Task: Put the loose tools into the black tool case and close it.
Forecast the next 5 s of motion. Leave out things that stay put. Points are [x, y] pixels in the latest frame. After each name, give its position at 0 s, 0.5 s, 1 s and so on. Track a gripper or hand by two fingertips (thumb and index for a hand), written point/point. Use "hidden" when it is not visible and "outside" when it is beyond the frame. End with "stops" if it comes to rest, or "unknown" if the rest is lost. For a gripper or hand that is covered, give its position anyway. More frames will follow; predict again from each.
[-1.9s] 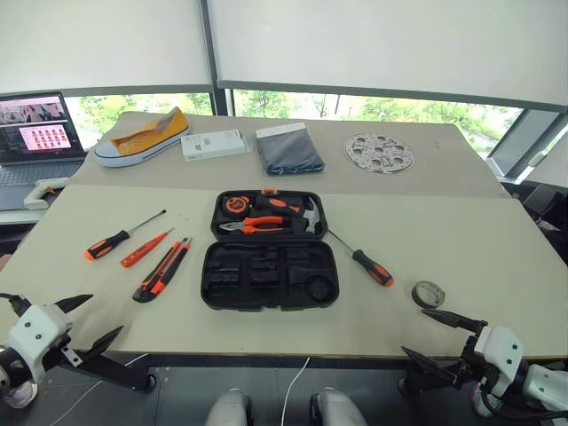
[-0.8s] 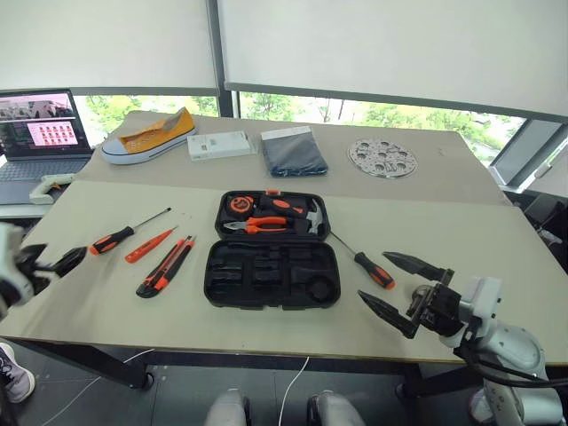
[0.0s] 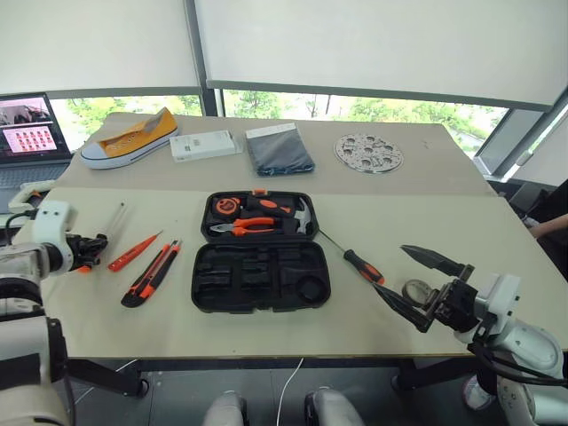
black and orange flathead screwdriver: [98, 243] [213, 238] [250, 247] [252, 251] [257, 249] [262, 248] [266, 248] [266, 250] [262, 251] stops
black plastic tool case: [269, 252] [269, 252] [269, 252] [270, 252] [275, 250] stops
left gripper: [99, 240]/[107, 239] [211, 233]/[217, 240] [244, 247]/[248, 252] [247, 249]/[251, 253] [253, 246]/[257, 251] [260, 244]/[264, 249] [263, 245]/[268, 250] [266, 247]/[270, 252] [217, 251]/[225, 283] [209, 254]/[219, 294] [214, 256]/[226, 298]
right gripper: [400, 247]/[372, 282] [406, 233]/[377, 269] [393, 238]/[366, 271] [392, 238]/[365, 272] [387, 245]/[361, 279] [382, 252]/[358, 286] [386, 262]/[361, 295] [391, 264]/[366, 296] [450, 296]/[418, 318] [443, 291]/[415, 309] [416, 276]/[395, 290]
human hand on the left: outside outside outside [554, 233]/[545, 230] outside outside outside outside [565, 186]/[559, 188] outside outside

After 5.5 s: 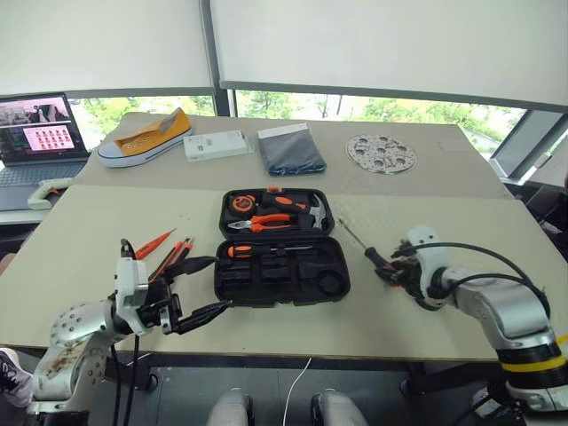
black and orange Phillips screwdriver: [375, 258] [344, 249] [300, 254] [299, 254] stops
orange voltage tester pen: [144, 250] [144, 250] [144, 250] [144, 250] [144, 250] [144, 250] [144, 250] [144, 250] [140, 253] [137, 256] [190, 247]
left gripper: [218, 258]/[233, 302] [197, 262]/[217, 298] [172, 269]/[197, 301] [173, 269]/[198, 300] [173, 266]/[198, 295] [171, 265]/[197, 295] [91, 282]/[129, 299] [10, 289]/[54, 293] [110, 246]/[141, 257] [137, 247]/[150, 253] [194, 240]/[201, 250]
right gripper: [389, 260]/[375, 271] [358, 249]/[351, 261] [311, 246]/[310, 260] [303, 247]/[303, 259] [294, 250]/[294, 258] [285, 252]/[286, 257] [327, 229]/[321, 251] [363, 251]/[348, 288] [354, 230]/[336, 268] [354, 226]/[336, 265] [367, 227]/[352, 268]
human hand on the left: outside outside outside outside outside outside outside [564, 193]/[556, 194] [561, 186]/[554, 188] [550, 177]/[537, 173] outside

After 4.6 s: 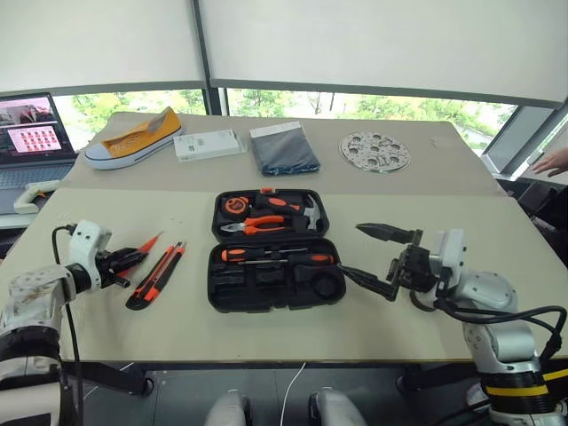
orange voltage tester pen: [136, 256] [203, 244] [239, 264] [253, 268] [254, 267] [253, 268] [253, 269] [249, 270] [246, 271] [241, 272] [248, 271]
left gripper: [138, 249]/[148, 254] [208, 238]/[214, 249] [239, 256]/[241, 269] [253, 260]/[254, 274] [256, 257]/[256, 278] [264, 241]/[263, 256] [262, 261]/[261, 265] [250, 264]/[249, 270] [236, 266]/[234, 273] [176, 261]/[187, 276] [16, 341]/[59, 342]
right gripper: [355, 225]/[336, 265] [370, 227]/[356, 269] [374, 238]/[361, 279] [374, 244]/[361, 285] [374, 248]/[362, 289] [375, 249]/[364, 291] [376, 255]/[367, 295] [374, 257]/[365, 297] [371, 256]/[362, 297] [367, 248]/[356, 290] [365, 267]/[358, 310]
human hand on the left: [548, 175]/[532, 170] outside outside outside outside [556, 182]/[540, 172] [536, 180]/[522, 182] [532, 174]/[519, 176] [527, 169]/[515, 171] [519, 163]/[508, 169] [532, 170]/[521, 175]
human hand on the right: outside outside [527, 204]/[531, 217] outside outside outside outside outside [519, 168]/[509, 178] [515, 162]/[505, 173] [527, 169]/[517, 179]

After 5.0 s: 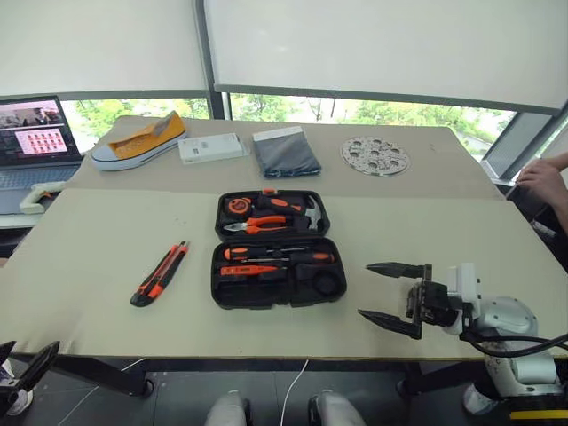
orange and black utility knife: [156, 277] [156, 277] [160, 276] [197, 257] [247, 273] [263, 286] [264, 290] [270, 294] stops
left gripper: [16, 341]/[59, 342] [128, 267]/[159, 280] [160, 264]/[184, 272] [199, 245]/[209, 263] [246, 264]/[251, 284] [262, 278]/[267, 297] [266, 281]/[269, 295] [272, 284]/[271, 288] [268, 285]/[267, 290] [267, 282]/[265, 288] [242, 275]/[243, 294]
right gripper: [365, 267]/[358, 310] [359, 240]/[346, 280] [349, 254]/[338, 298] [358, 257]/[348, 303] [380, 255]/[368, 301] [388, 253]/[375, 297] [386, 251]/[372, 295] [380, 248]/[367, 292] [376, 248]/[363, 292] [392, 254]/[377, 296] [442, 283]/[420, 317]
human hand on the left: [532, 170]/[521, 175] [536, 165]/[524, 168] [550, 173]/[537, 177] [556, 169]/[541, 169] outside outside outside [557, 151]/[543, 154] [551, 157]/[538, 161] [546, 160]/[535, 163] [537, 161]/[523, 163]
human hand on the right: [527, 169]/[517, 179] [530, 164]/[519, 173] [559, 184]/[557, 192] [550, 181]/[542, 189] [546, 198]/[538, 202] [548, 207]/[539, 211] [538, 206]/[530, 211] [523, 190]/[516, 194] [527, 183]/[519, 190] [522, 180]/[514, 187] [511, 178]/[503, 185]

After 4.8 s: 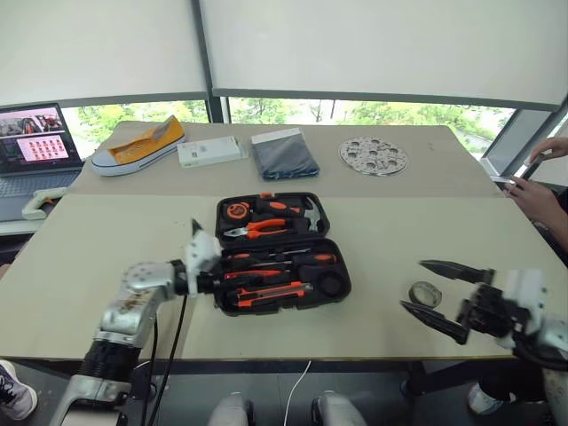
black and orange flathead screwdriver: [260, 259] [260, 259] [260, 259] [260, 259] [260, 259] [260, 259] [260, 259] [260, 259] [259, 262] [257, 269] [257, 272]
black and orange Phillips screwdriver: [302, 261] [302, 261] [302, 261] [302, 261] [302, 261] [302, 261] [302, 261] [302, 261] [302, 267] [302, 279] [302, 283]
orange voltage tester pen: [252, 276] [252, 276] [252, 276] [252, 276] [252, 276] [252, 276] [252, 276] [252, 276] [250, 280] [246, 288] [245, 291]
orange and black utility knife: [266, 296] [266, 296] [266, 296] [266, 296] [266, 296] [266, 296] [266, 296] [266, 296] [264, 301] [260, 312] [259, 316]
roll of black tape: [425, 295] [425, 295] [427, 297] [429, 297] [355, 270] [340, 276] [334, 282] [331, 283] [331, 291] [330, 308] [329, 313]
black plastic tool case: [279, 255] [279, 255] [279, 255] [279, 255] [279, 255] [279, 255] [279, 255] [279, 255] [278, 259] [276, 269] [275, 272]
left gripper: [263, 275]/[262, 282] [207, 275]/[211, 317] [231, 279]/[236, 327] [240, 280]/[246, 329] [237, 283]/[245, 330] [236, 278]/[248, 326] [186, 248]/[203, 274] [186, 238]/[197, 245] [199, 245]/[206, 249] [183, 247]/[192, 254] [202, 231]/[207, 236]
right gripper: [419, 263]/[400, 302] [482, 318]/[453, 343] [440, 295]/[417, 321] [424, 296]/[412, 308] [354, 271]/[348, 279] [338, 279]/[331, 289] [351, 255]/[346, 265] [338, 236]/[336, 241] [336, 241]/[334, 246] [356, 258]/[351, 267] [342, 240]/[340, 247]
human hand on the left: [541, 158]/[530, 162] [529, 168]/[512, 165] [534, 166]/[525, 163] [530, 168]/[525, 162] [522, 165]/[518, 160] [527, 167]/[523, 162] [523, 167]/[518, 163] [525, 168]/[517, 165] [534, 169]/[527, 166] [552, 173]/[544, 167] outside

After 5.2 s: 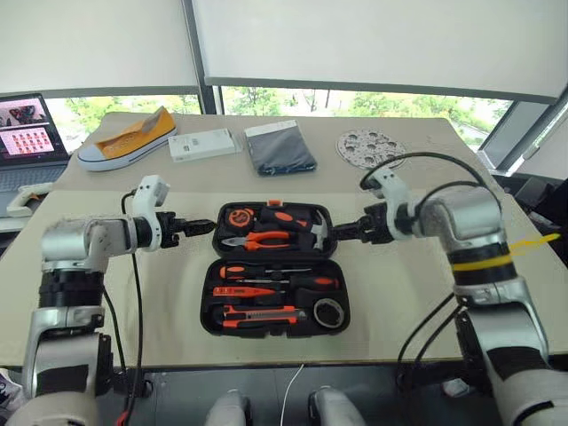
orange voltage tester pen: [245, 291] [245, 291] [248, 285] [249, 280] hidden hidden hidden hidden hidden hidden hidden
orange and black utility knife: [259, 316] [259, 316] [262, 308] [263, 303] hidden hidden hidden hidden hidden hidden hidden
roll of black tape: [329, 313] [329, 313] [330, 307] [331, 302] hidden hidden hidden hidden hidden hidden hidden
black plastic tool case: [275, 272] [275, 272] [277, 265] [280, 252] [287, 276] [288, 285] [285, 275] [280, 264] stops
left gripper: [214, 222]/[217, 226] [225, 229]/[226, 233] [224, 225]/[225, 230] [211, 223]/[214, 227] [199, 235]/[206, 247] [225, 236]/[227, 238] [220, 248]/[223, 251] [228, 250]/[231, 253] [287, 252]/[288, 255] [297, 256]/[298, 260] [295, 258]/[296, 262]
right gripper: [332, 228]/[331, 234] [328, 236]/[326, 241] [331, 232]/[330, 237] [344, 231]/[343, 234] [385, 293]/[383, 296] [362, 326]/[360, 330] [333, 294]/[331, 298] [335, 271]/[333, 274] [329, 280]/[327, 283] [317, 289]/[314, 292] [309, 288]/[307, 292]

